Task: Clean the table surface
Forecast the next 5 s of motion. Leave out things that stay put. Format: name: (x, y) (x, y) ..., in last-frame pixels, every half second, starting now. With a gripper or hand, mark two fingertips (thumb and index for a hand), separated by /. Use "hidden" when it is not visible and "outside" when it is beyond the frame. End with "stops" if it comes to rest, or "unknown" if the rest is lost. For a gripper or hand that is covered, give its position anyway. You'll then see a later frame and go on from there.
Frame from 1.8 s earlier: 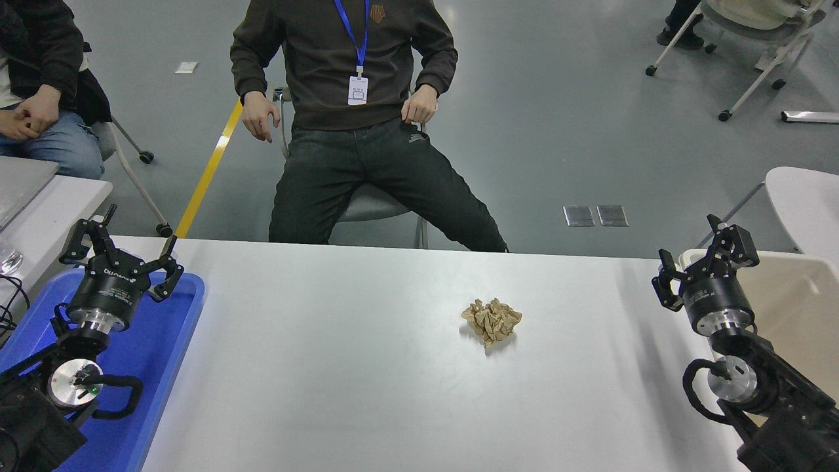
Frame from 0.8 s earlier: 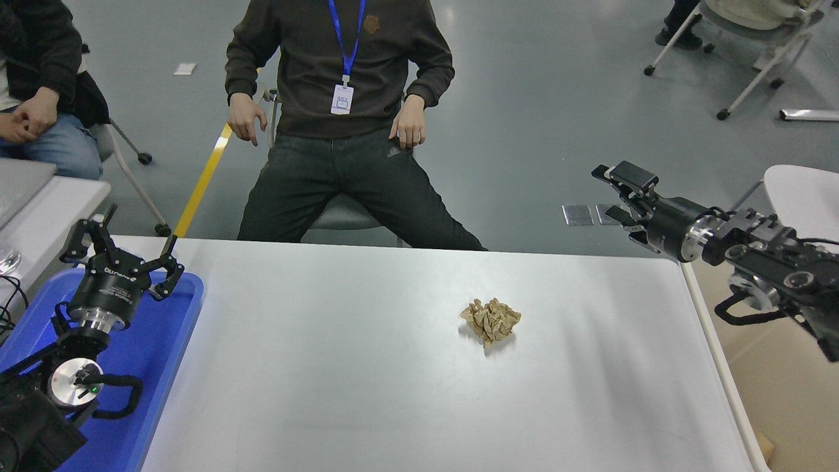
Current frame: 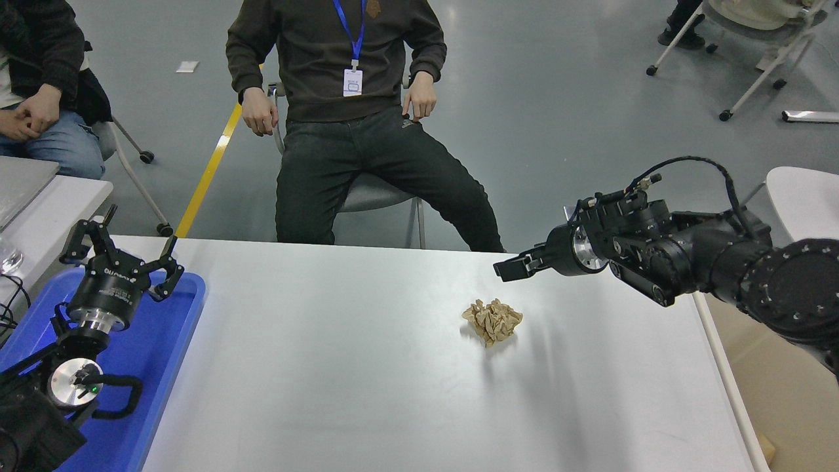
crumpled brown paper ball: (492, 321) (492, 321) (492, 321) (492, 321) (492, 321) (492, 321) (489, 319) (476, 317) (450, 285) (446, 223) (543, 124)
left hand of person with lanyard: (277, 123)/(269, 135) (267, 113)/(262, 126) (262, 110)/(256, 122) (262, 110)/(255, 122) (264, 112)/(258, 124) (267, 114)/(262, 127) (249, 115)/(244, 127) stops
right hand of person with lanyard: (405, 111)/(416, 119) (392, 89)/(400, 99) (378, 78)/(388, 87) (376, 76)/(386, 85) (382, 82)/(392, 91) (391, 89)/(400, 100) (377, 101)/(387, 110) stops
left hand of person in jeans: (29, 122)/(38, 135) (29, 122)/(38, 135) (29, 122)/(38, 135) (29, 122)/(38, 135) (29, 122)/(38, 135) (29, 122)/(38, 135) (29, 122)/(38, 135) (29, 122)/(38, 135) (32, 120)/(42, 133) (46, 111)/(58, 124) (76, 92)/(92, 106)
right hand of person in jeans: (16, 114)/(29, 128) (16, 114)/(29, 128) (16, 114)/(29, 128) (16, 114)/(29, 128) (16, 114)/(29, 128) (16, 114)/(29, 128) (16, 114)/(29, 128) (16, 114)/(29, 128) (20, 113)/(32, 127) (38, 108)/(47, 119) (72, 91)/(80, 101)
robot's right gripper: (494, 274)/(530, 255) (497, 311)/(530, 286) (494, 324)/(527, 299) (481, 336)/(514, 314) (485, 336)/(518, 314) (487, 336)/(510, 320) (497, 333)/(497, 333) (484, 332)/(484, 332) (458, 311)/(458, 311) (433, 238)/(433, 238) (530, 137)/(530, 137)

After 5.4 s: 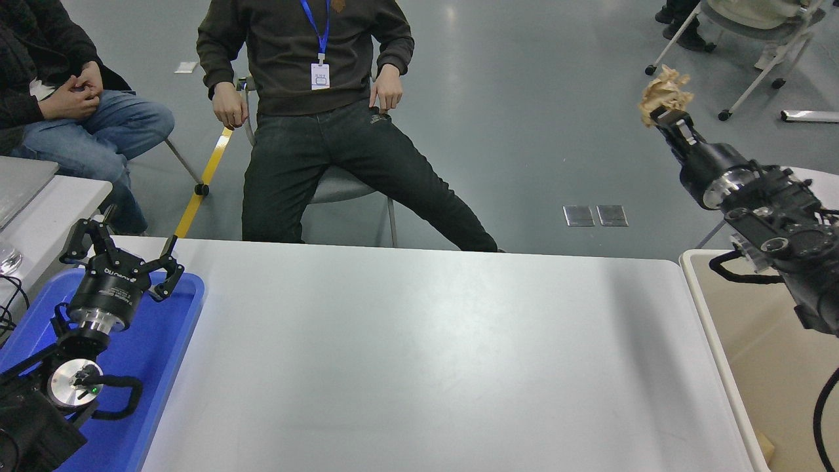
crumpled brown paper ball: (666, 96) (776, 154) hidden hidden (819, 351) (815, 353) (754, 379) hidden hidden hidden hidden
right hand of person with lanyard: (372, 101)/(383, 111) (372, 101)/(383, 111) (372, 101)/(383, 111) (374, 101)/(384, 110) (380, 93)/(389, 102) (371, 81)/(382, 89) (366, 75)/(376, 84) (368, 79)/(379, 88) (375, 86)/(384, 96) (381, 97)/(390, 106) (378, 107)/(388, 116)
left hand of person in jeans: (75, 80)/(97, 100) (47, 87)/(71, 107) (25, 101)/(43, 118) (18, 109)/(30, 123) (18, 100)/(39, 122) stops
right hand of person in jeans: (76, 83)/(87, 96) (49, 88)/(59, 103) (20, 97)/(30, 112) (7, 101)/(17, 117) (20, 100)/(26, 117) stops
robot's right gripper: (657, 111)/(657, 111) (785, 162)/(785, 162) outside outside (810, 359)/(810, 359) (802, 354)/(809, 368) (795, 330)/(818, 379) (809, 263)/(822, 312) (830, 114)/(803, 168) outside/(768, 60) (777, 53)/(722, 104)

